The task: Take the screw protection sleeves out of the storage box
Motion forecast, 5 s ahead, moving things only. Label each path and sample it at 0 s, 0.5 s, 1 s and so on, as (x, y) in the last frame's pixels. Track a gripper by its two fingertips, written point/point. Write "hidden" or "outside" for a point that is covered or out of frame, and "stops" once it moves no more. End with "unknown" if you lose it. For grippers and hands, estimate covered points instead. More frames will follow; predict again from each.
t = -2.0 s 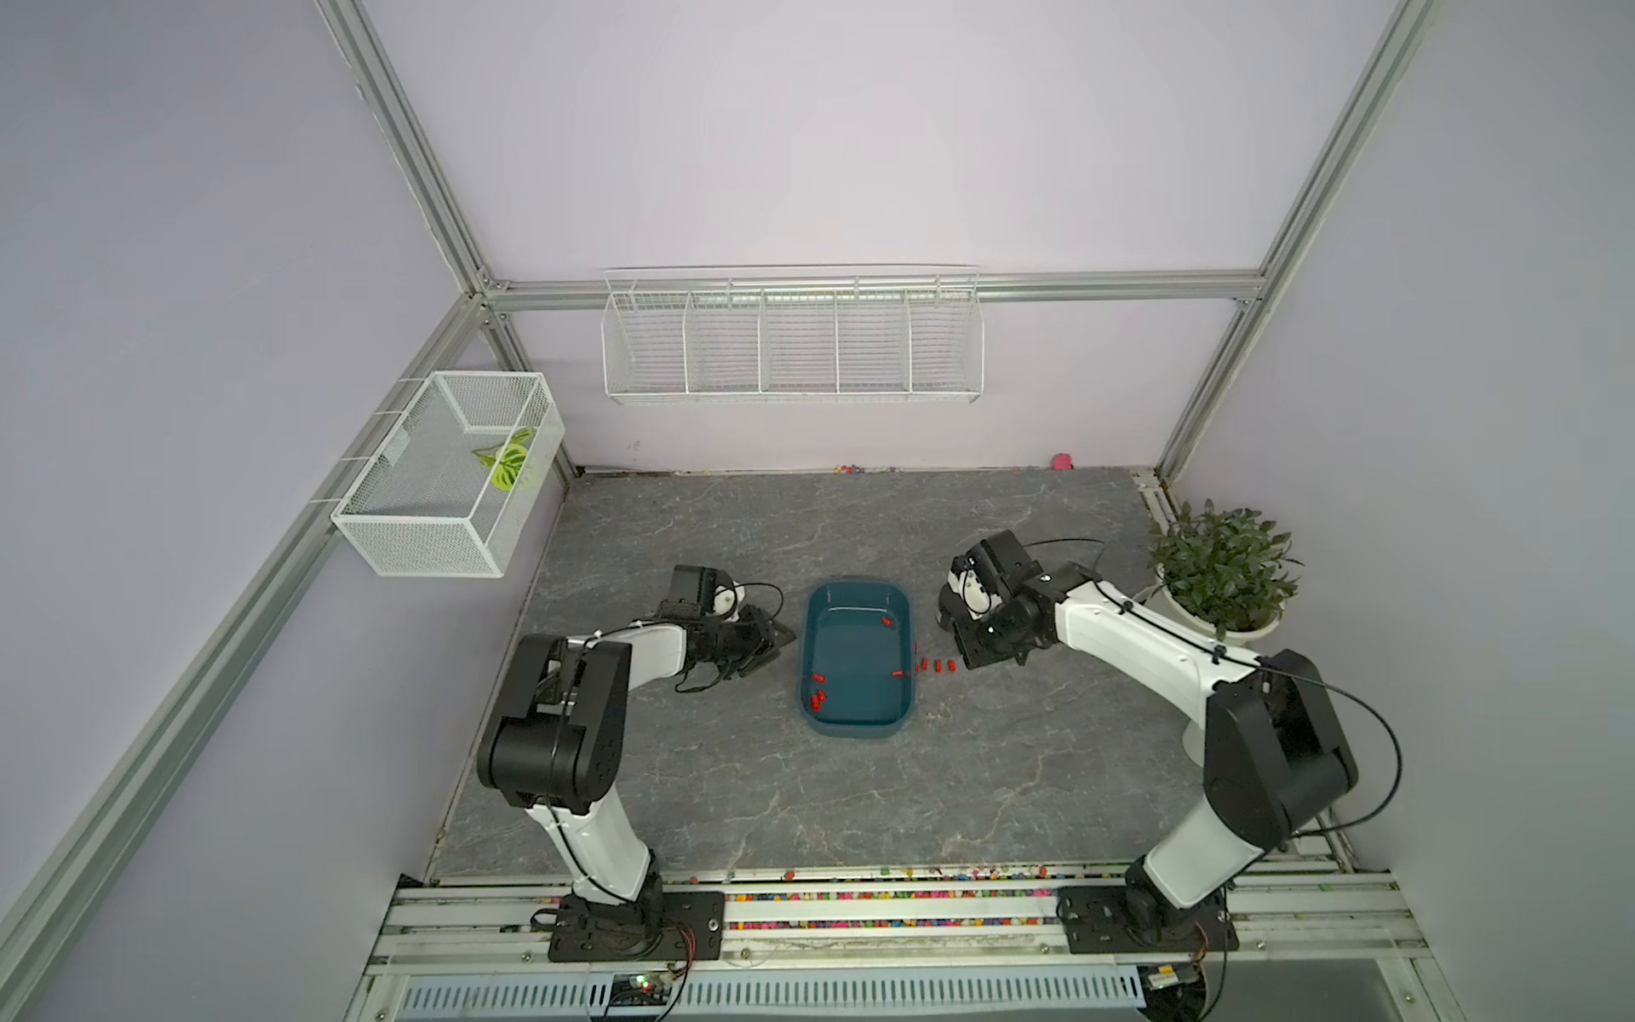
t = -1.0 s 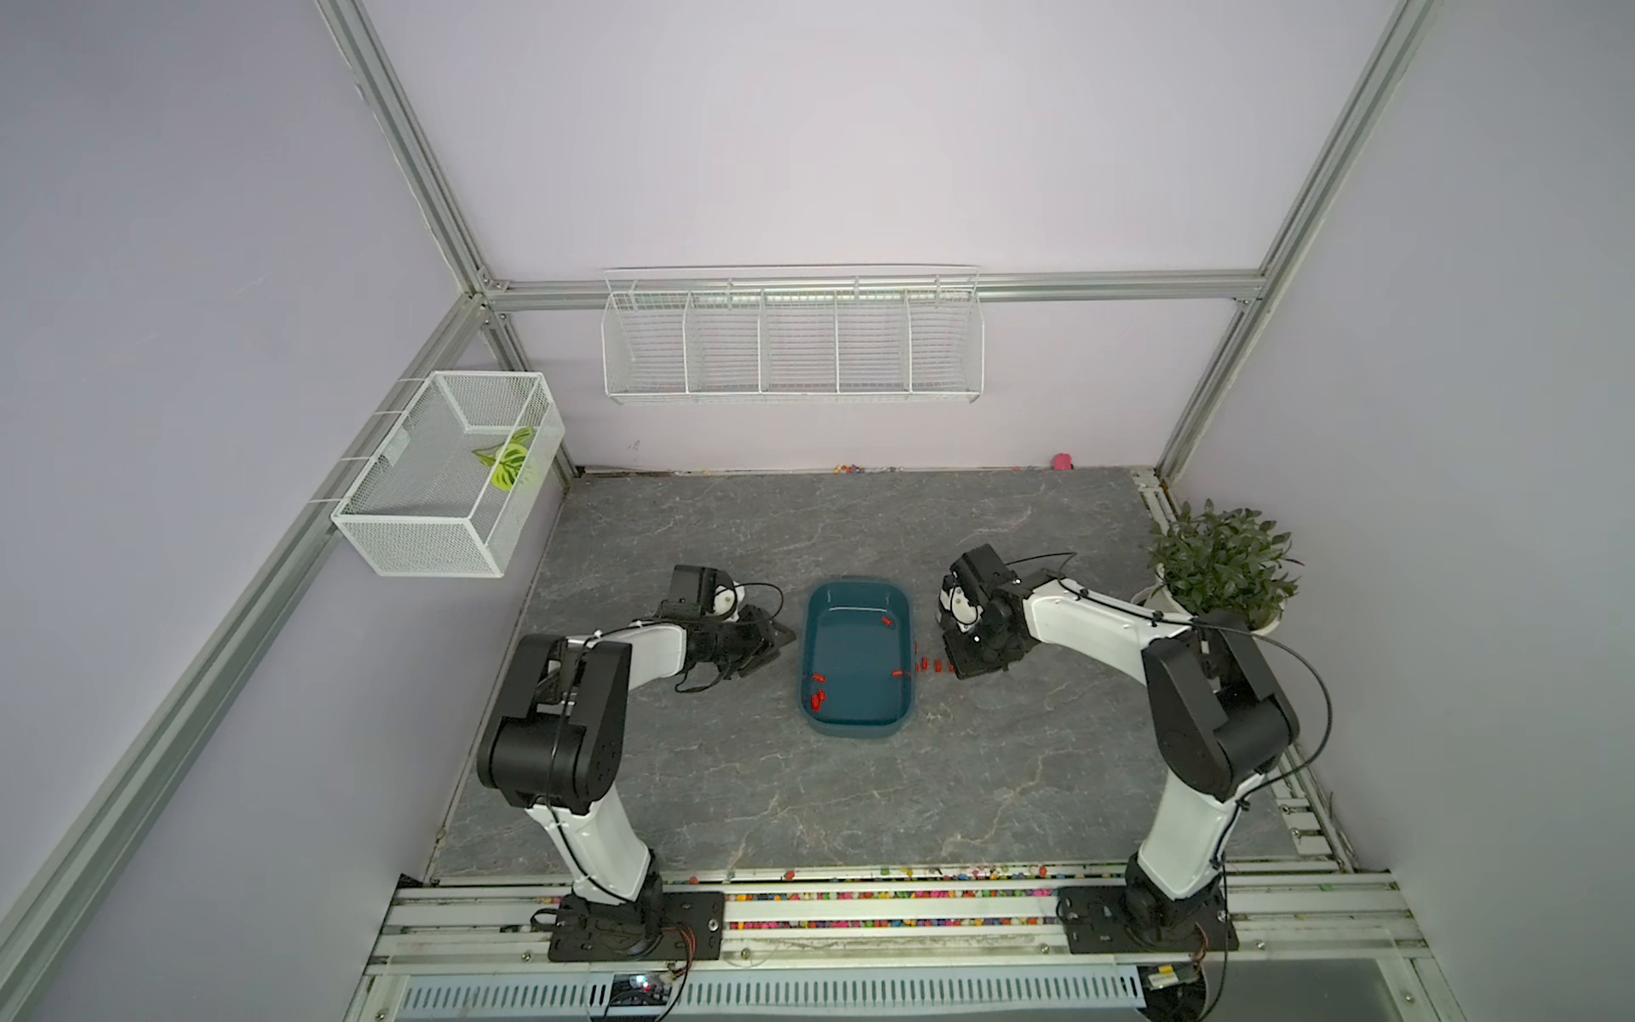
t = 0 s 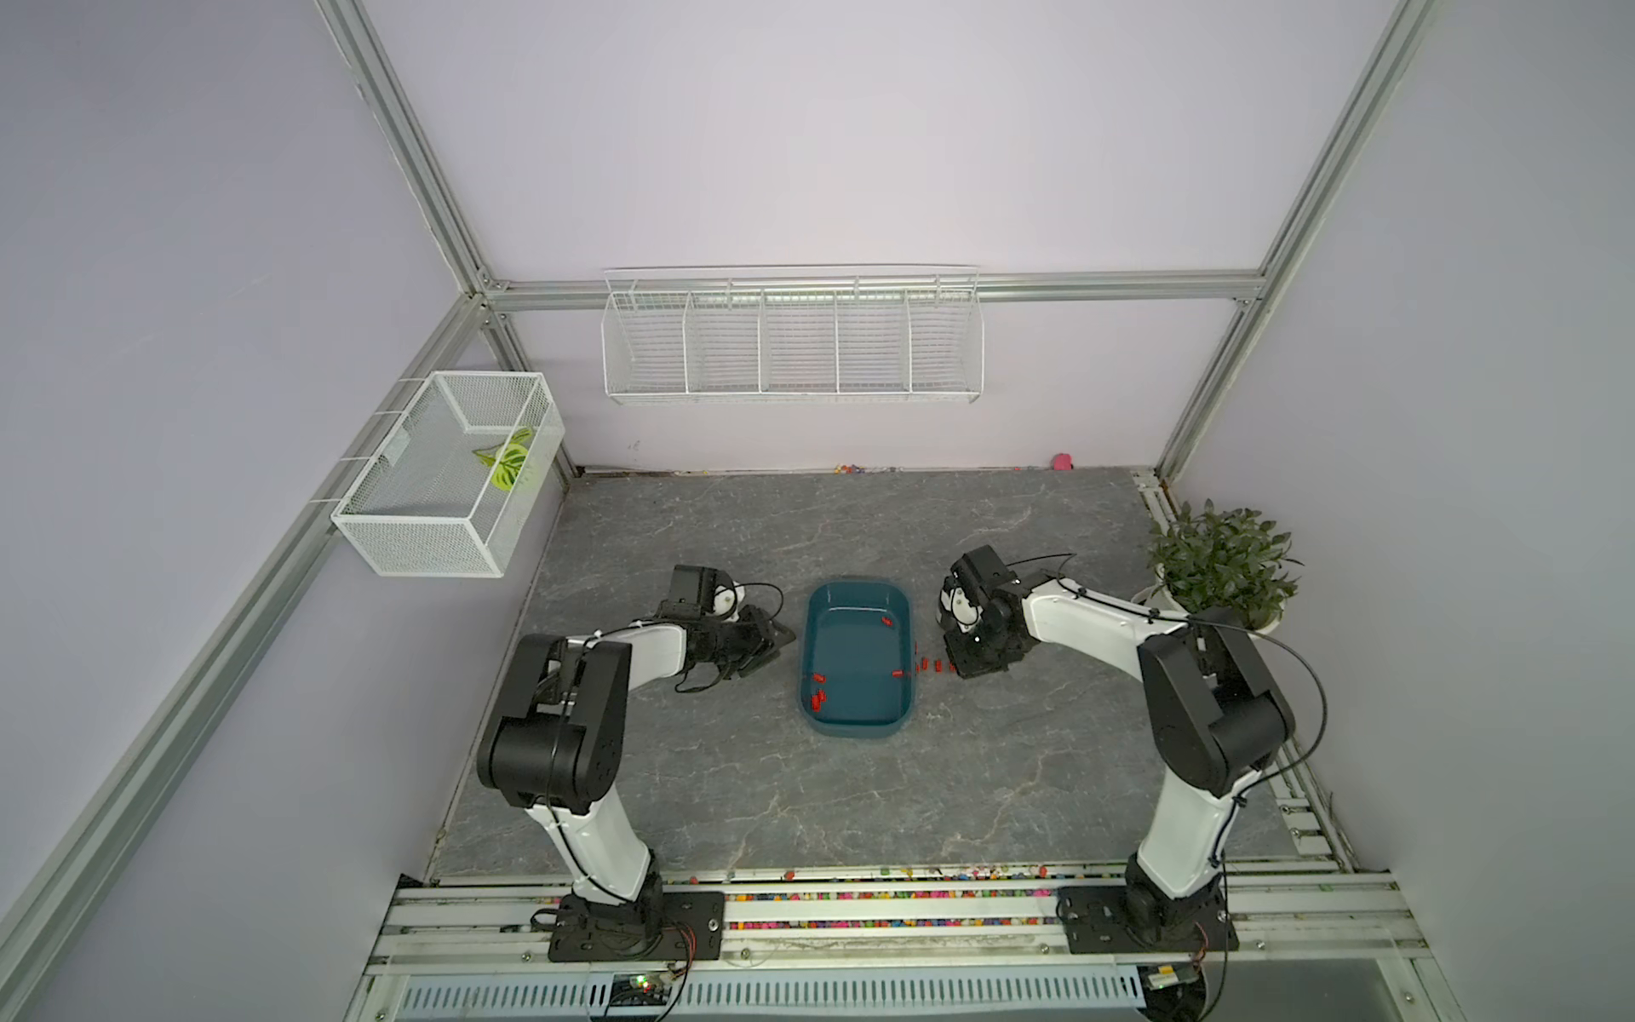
right gripper: (963, 672)/(971, 669) (961, 672)/(973, 669) (941, 644)/(953, 639) (901, 630)/(914, 623) (878, 634)/(891, 626) (867, 635)/(880, 628) (873, 630)/(885, 622) stops

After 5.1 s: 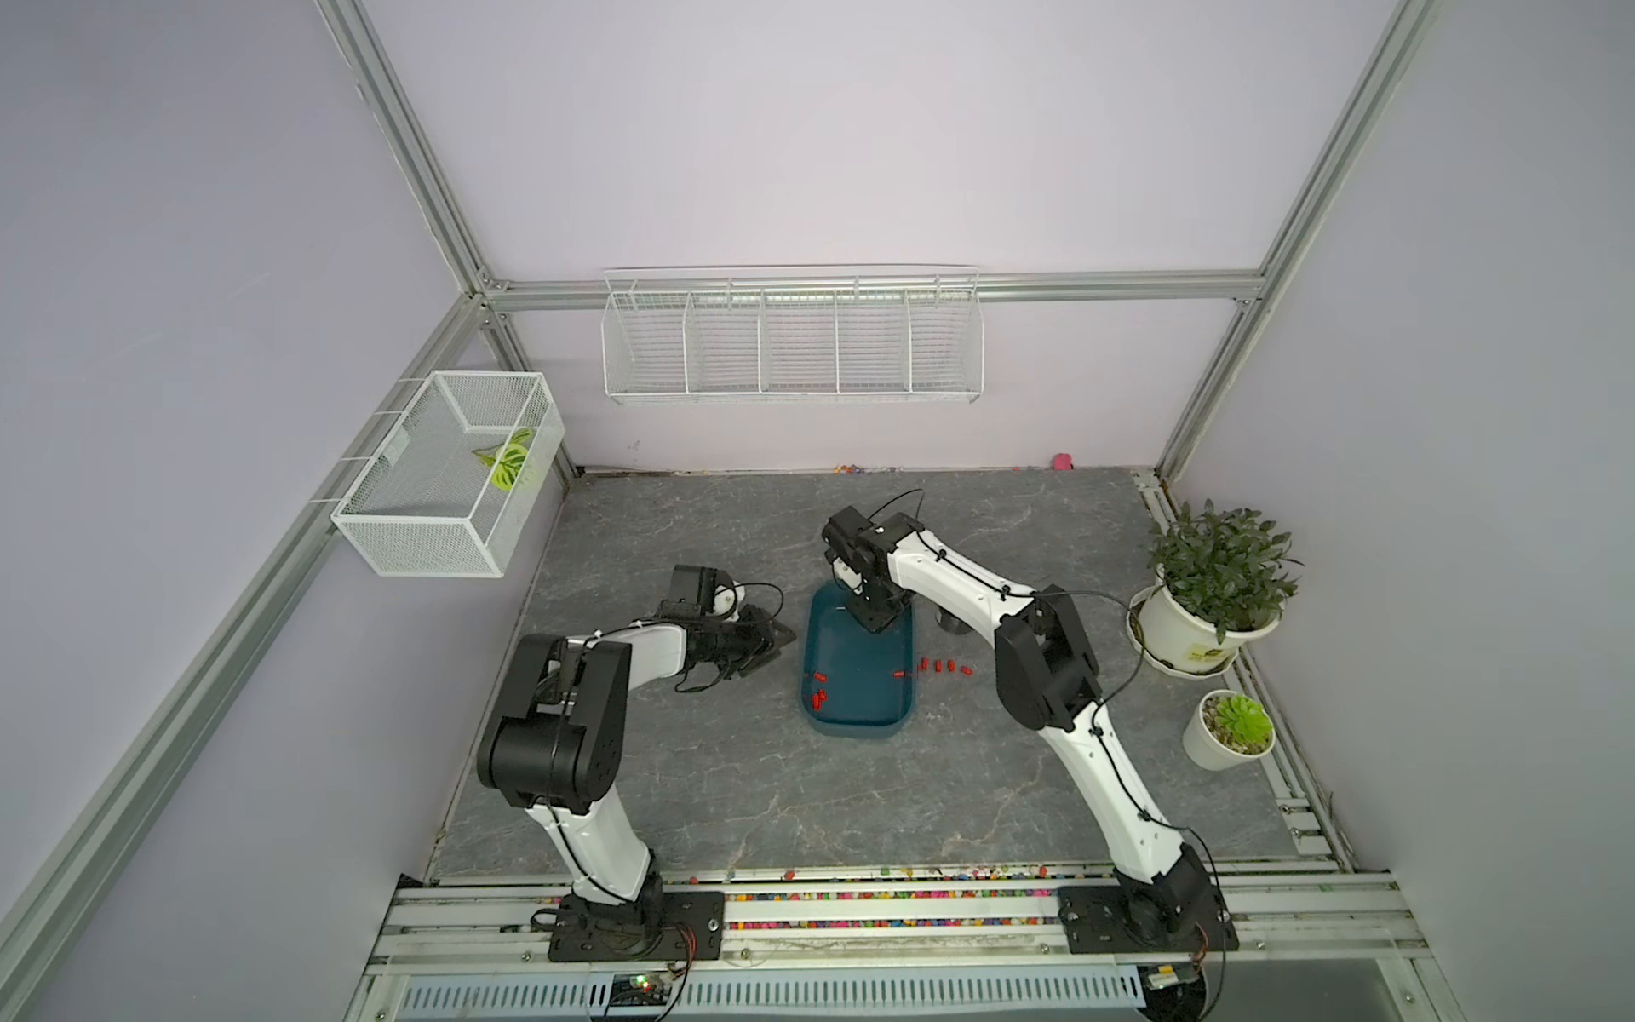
right gripper: (881, 626)/(886, 621) (879, 628)/(886, 623) (877, 617)/(885, 612) (895, 624)/(903, 619) (928, 642)/(936, 637) (948, 652)/(956, 647) stops

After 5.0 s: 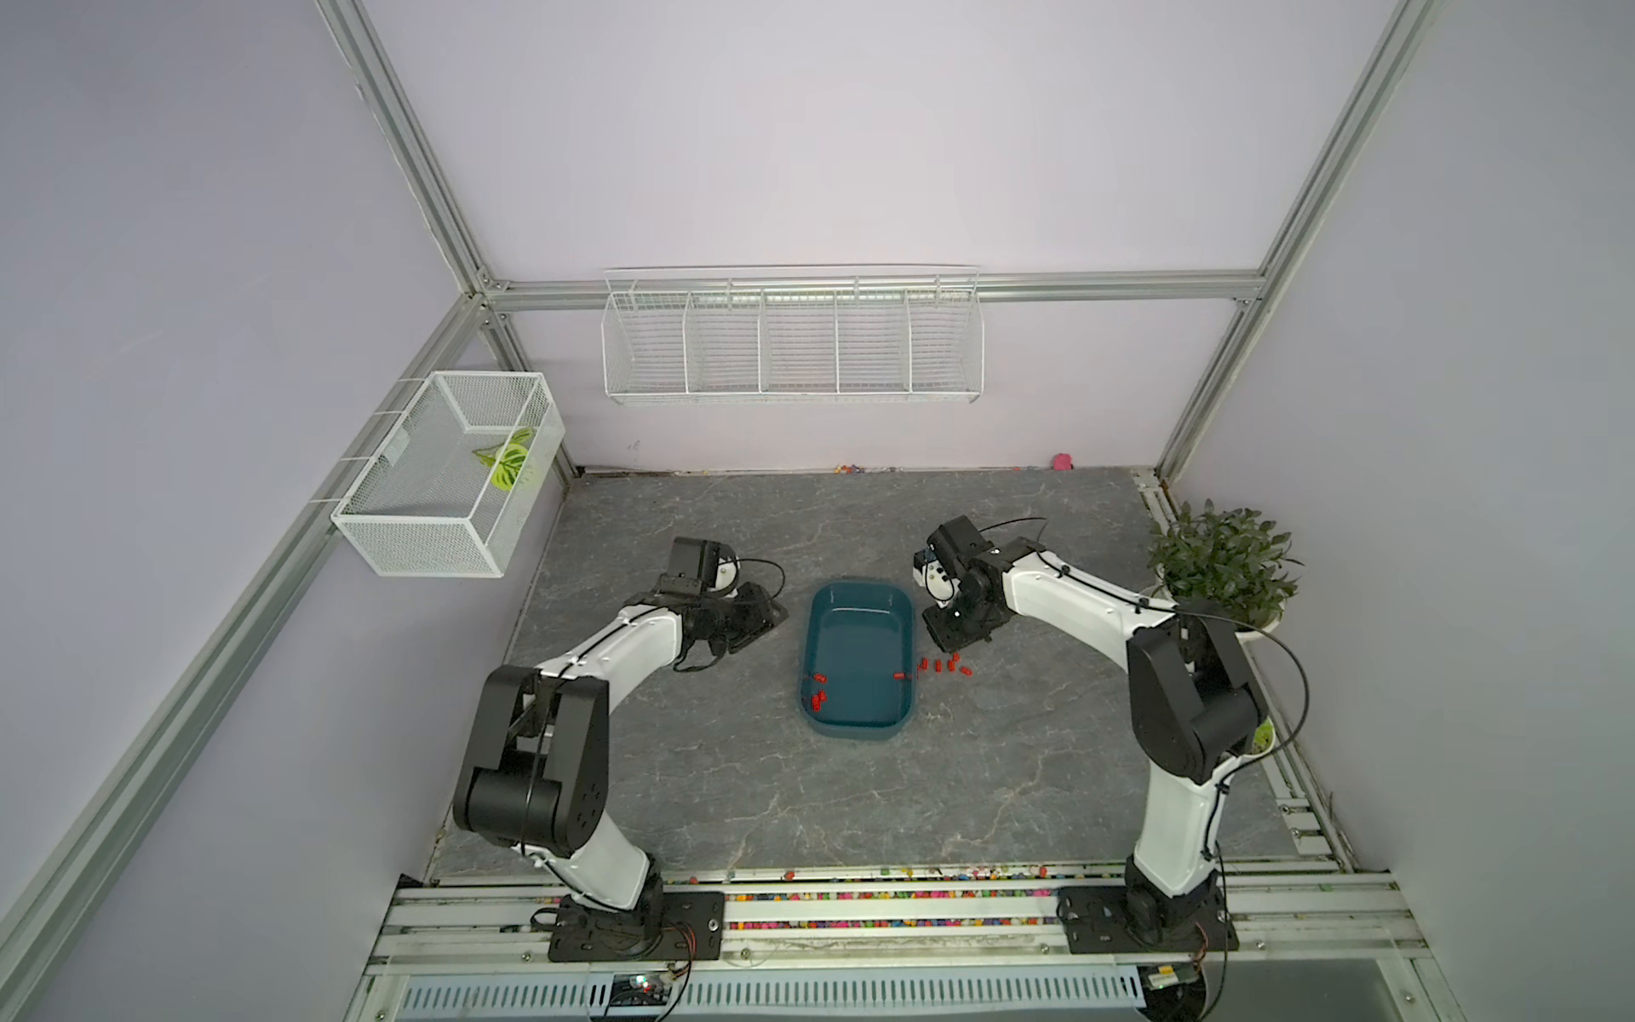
red screw protection sleeve: (820, 680) (820, 680) (820, 680) (821, 678) (822, 675) (847, 652) (894, 642) (897, 635) (871, 619) stops
red screw protection sleeve: (815, 698) (815, 698) (815, 698) (818, 696) (826, 691) (877, 669) (903, 650) stops
red screw protection sleeve: (820, 700) (820, 700) (820, 700) (821, 699) (825, 698) (854, 695) (896, 691) (899, 688) (874, 668) stops
red screw protection sleeve: (817, 703) (817, 703) (817, 703) (819, 703) (824, 703) (854, 703) (896, 696) (905, 694) (911, 676) stops
red screw protection sleeve: (899, 675) (899, 675) (899, 675) (899, 673) (897, 668) (909, 651) (908, 632) (896, 628) (865, 611) stops
left gripper: (784, 618)/(779, 608) (789, 623)/(800, 618) (797, 643)/(811, 642) (801, 652)/(814, 652) (804, 645)/(813, 645) (813, 634)/(821, 636) (813, 627)/(821, 630) (806, 642)/(813, 644) (786, 643)/(793, 644) stops

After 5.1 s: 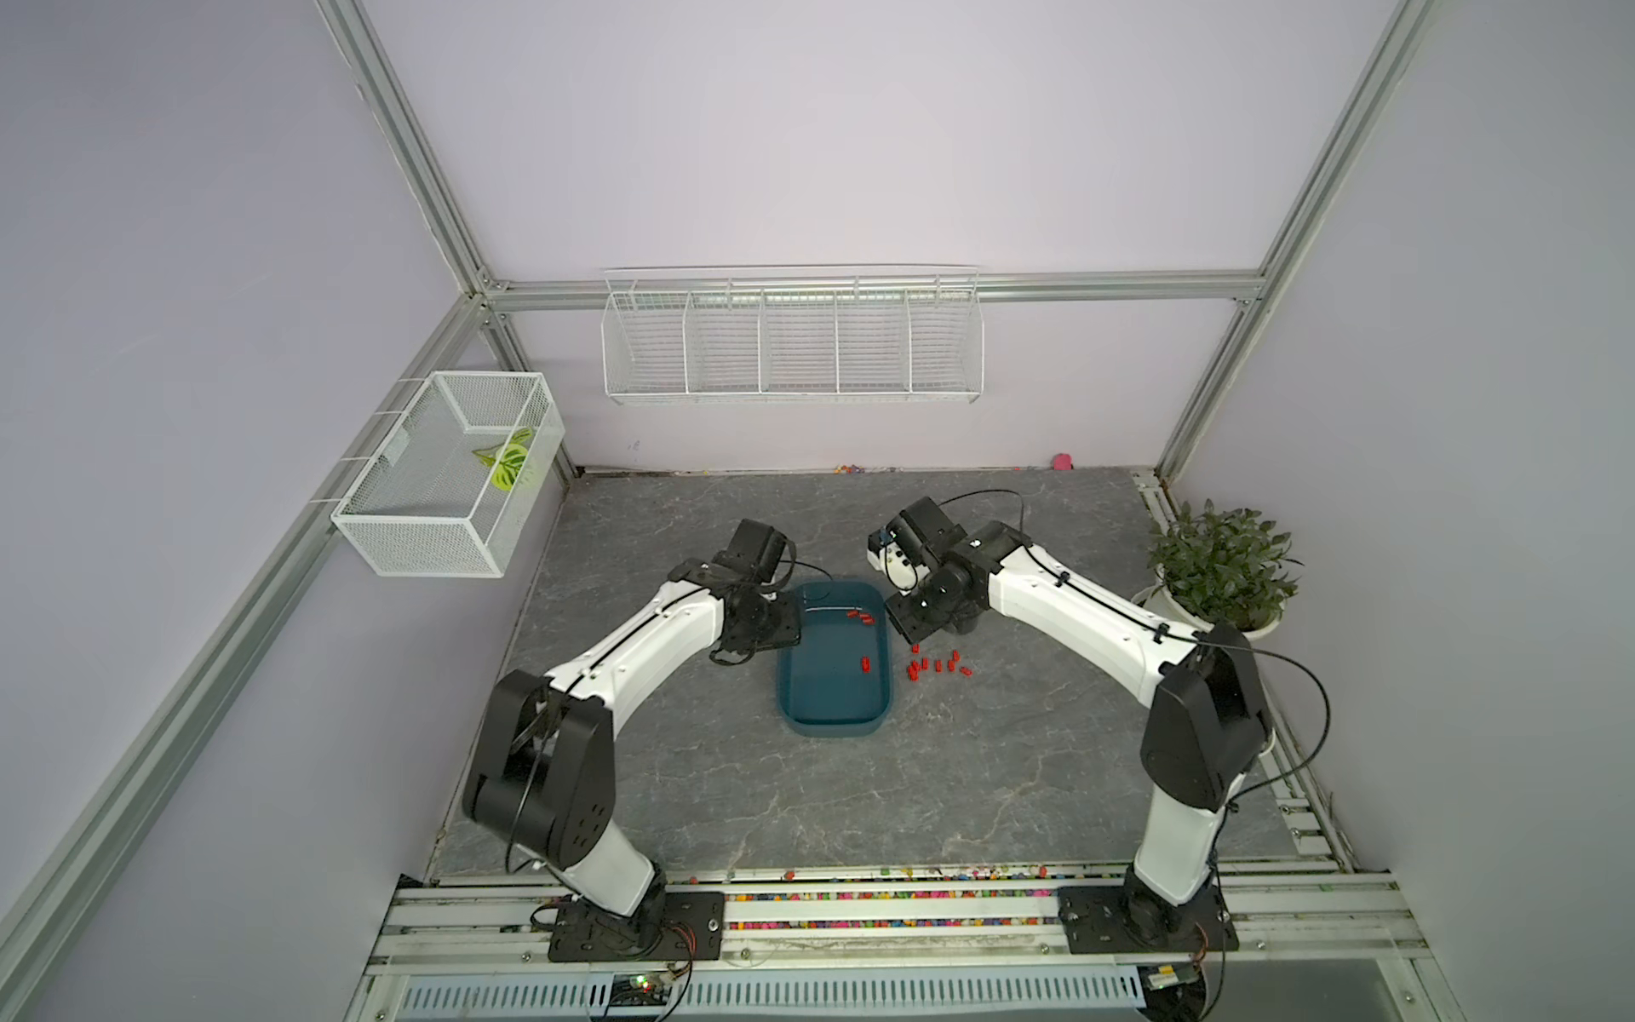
left gripper: (777, 641)/(794, 639) (764, 660)/(771, 647) (755, 656)/(760, 641) stops
right gripper: (907, 641)/(920, 636) (856, 654)/(869, 649) (837, 657)/(850, 652) (833, 661)/(846, 656) (836, 667)/(849, 662) (843, 675)/(856, 669) (851, 677)/(863, 672) stops

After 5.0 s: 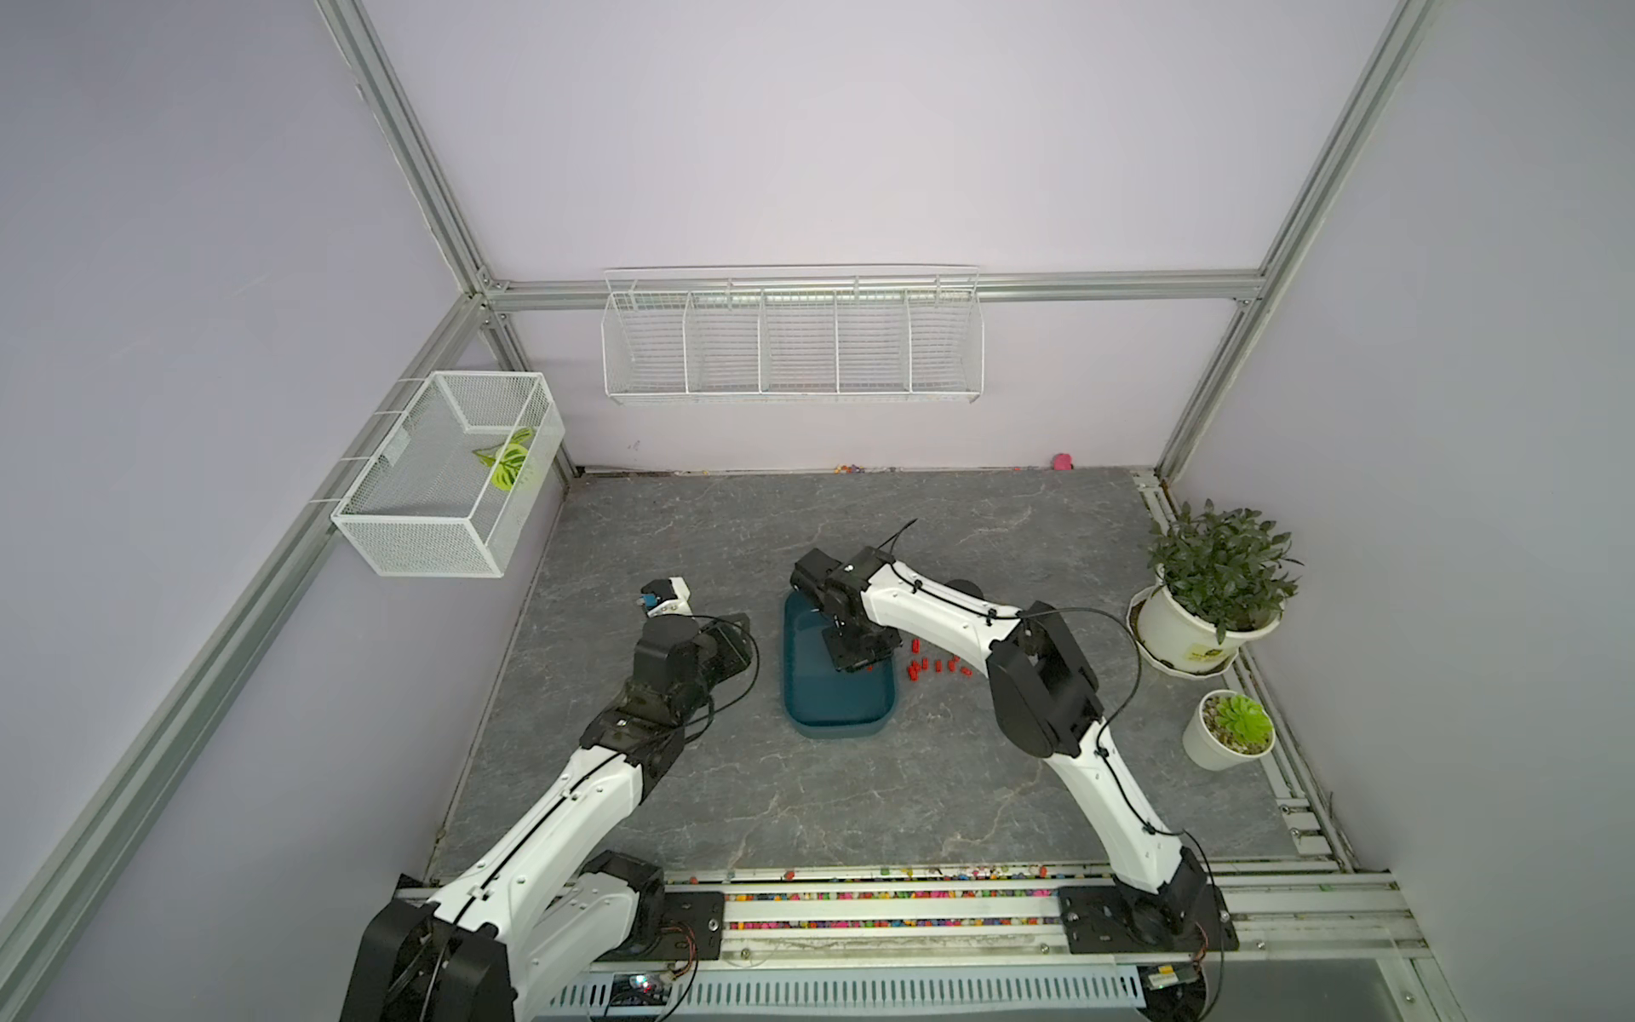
right gripper: (856, 667)/(866, 664) (856, 667)/(863, 664) (848, 667)/(856, 664) (843, 649)/(851, 646) (884, 639)/(892, 636) (926, 646)/(933, 644) stops

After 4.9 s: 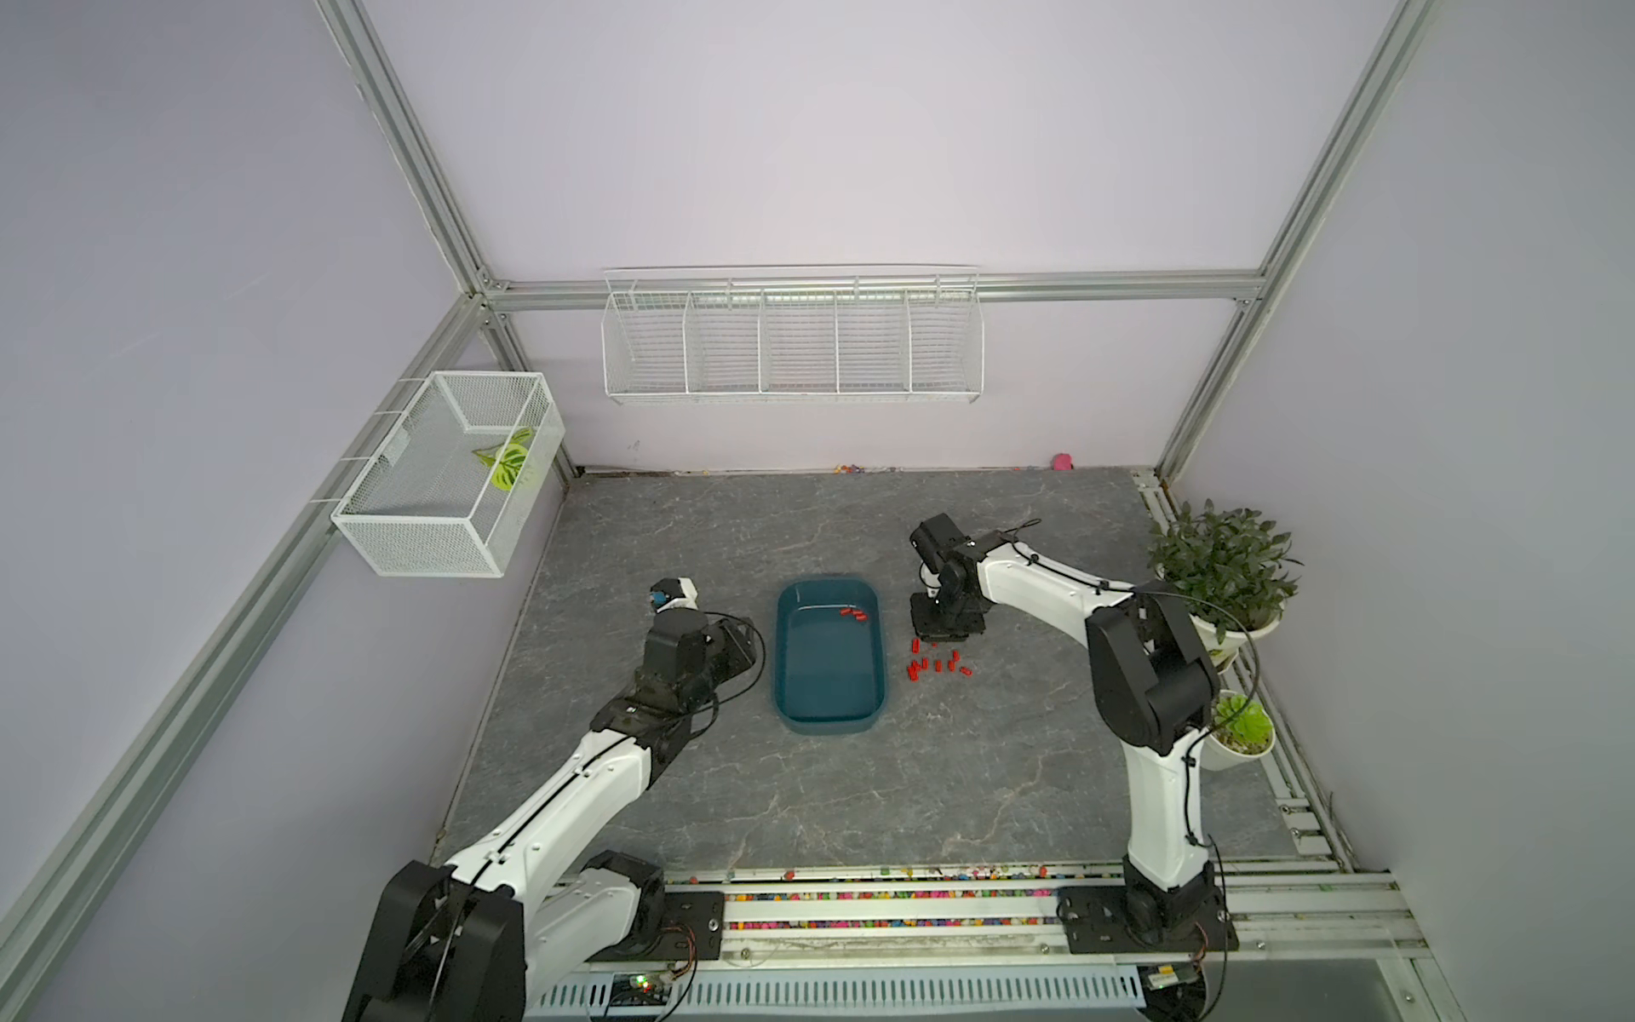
right gripper: (922, 641)/(930, 639) (920, 641)/(932, 639) (920, 641)/(932, 639) (911, 636)/(924, 634) (902, 631)/(915, 629) (882, 618)/(895, 614) (855, 612)/(868, 607) (832, 629)/(845, 623) stops

